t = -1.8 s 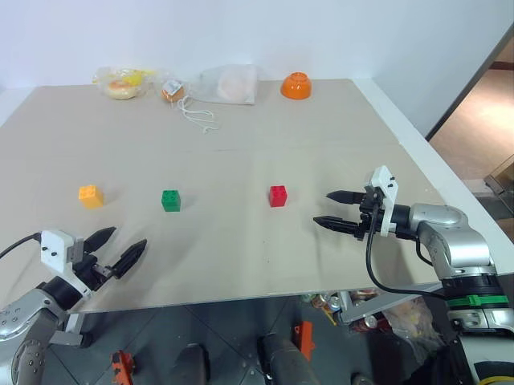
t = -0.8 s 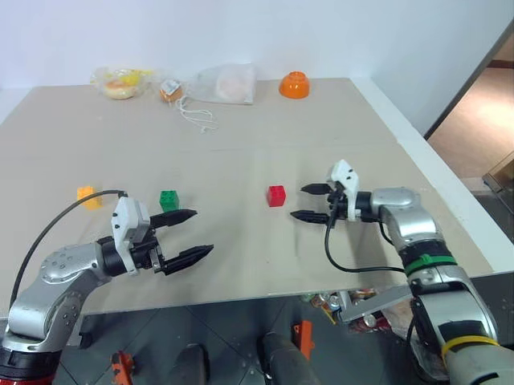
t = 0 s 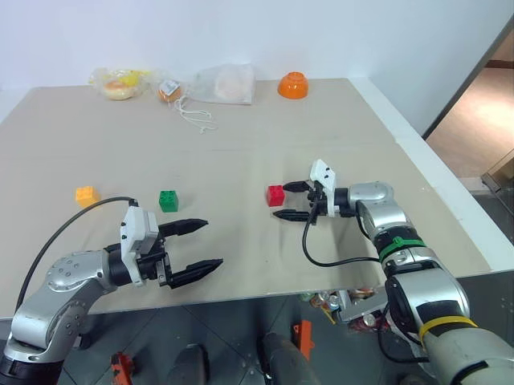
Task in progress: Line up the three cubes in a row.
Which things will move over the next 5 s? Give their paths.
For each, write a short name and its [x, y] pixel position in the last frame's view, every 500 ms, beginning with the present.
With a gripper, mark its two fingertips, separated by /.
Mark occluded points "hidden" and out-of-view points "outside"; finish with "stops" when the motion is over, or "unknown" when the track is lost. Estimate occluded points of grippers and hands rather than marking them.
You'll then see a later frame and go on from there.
red cube: [275, 196] [271, 197] [268, 199] [261, 212] [259, 221] [259, 224] [260, 225] [261, 225] [262, 225] stops
left gripper: [209, 222]/[223, 260] [203, 220]/[219, 257] [195, 219]/[214, 254] [174, 221]/[190, 255] [161, 225]/[173, 259] [157, 223]/[170, 258] [154, 220]/[171, 254] [148, 229]/[169, 255] [147, 224]/[174, 239] [155, 209]/[184, 217] [160, 201]/[191, 206]
right gripper: [282, 188]/[272, 213] [277, 189]/[270, 208] [274, 191]/[267, 205] [266, 202]/[261, 218] [263, 211]/[259, 228] [263, 213]/[259, 231] [261, 210]/[260, 236] [276, 190]/[278, 223] [281, 174]/[281, 209] [275, 169]/[273, 205] [276, 169]/[274, 205]

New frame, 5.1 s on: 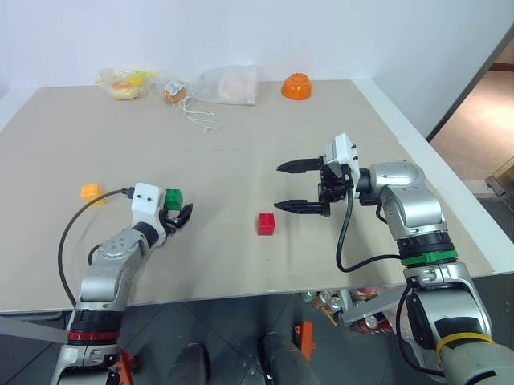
red cube: [266, 224] [266, 224] [268, 225] [266, 225] [266, 225] [268, 225] [261, 225] stops
green cube: [173, 200] [174, 199] [202, 213] [217, 221] [222, 225] [230, 226] [222, 227] stops
yellow cube: [92, 195] [92, 195] [96, 193] [92, 195] [92, 194] [96, 193] [86, 198] [74, 203] [80, 200] stops
left gripper: [161, 200]/[192, 204] [165, 198]/[185, 201] [195, 209]/[211, 222] [211, 215]/[224, 231] [216, 219]/[229, 235] [223, 219]/[235, 237] [226, 212]/[227, 243] [166, 213]/[177, 239] [99, 207]/[134, 207] [48, 221]/[89, 218] [55, 214]/[88, 211]
right gripper: [276, 168]/[274, 205] [277, 169]/[275, 205] [290, 176]/[288, 212] [303, 182]/[298, 217] [305, 182]/[300, 217] [305, 180]/[300, 215] [304, 178]/[299, 213] [291, 160]/[284, 195] [271, 164]/[267, 198] [263, 165]/[259, 200] [261, 160]/[255, 194]

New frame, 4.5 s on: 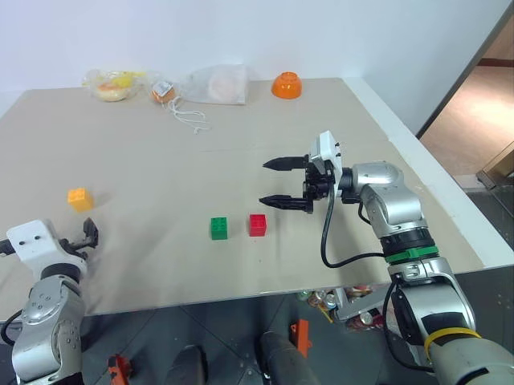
yellow cube: [80, 200] [79, 199] [79, 199] [80, 197] [157, 208] [186, 219] [182, 226] stops
left gripper: [48, 221]/[89, 218] [55, 214]/[88, 211] [63, 206]/[87, 203] [69, 198]/[88, 195] [148, 204]/[162, 211] [179, 211]/[188, 224] [176, 217]/[184, 232] stops
right gripper: [263, 165]/[259, 200] [261, 160]/[255, 194] [260, 154]/[252, 188] [261, 152]/[251, 184] [271, 168]/[266, 201] [279, 175]/[274, 209] [284, 176]/[279, 210] [287, 175]/[283, 209] stops

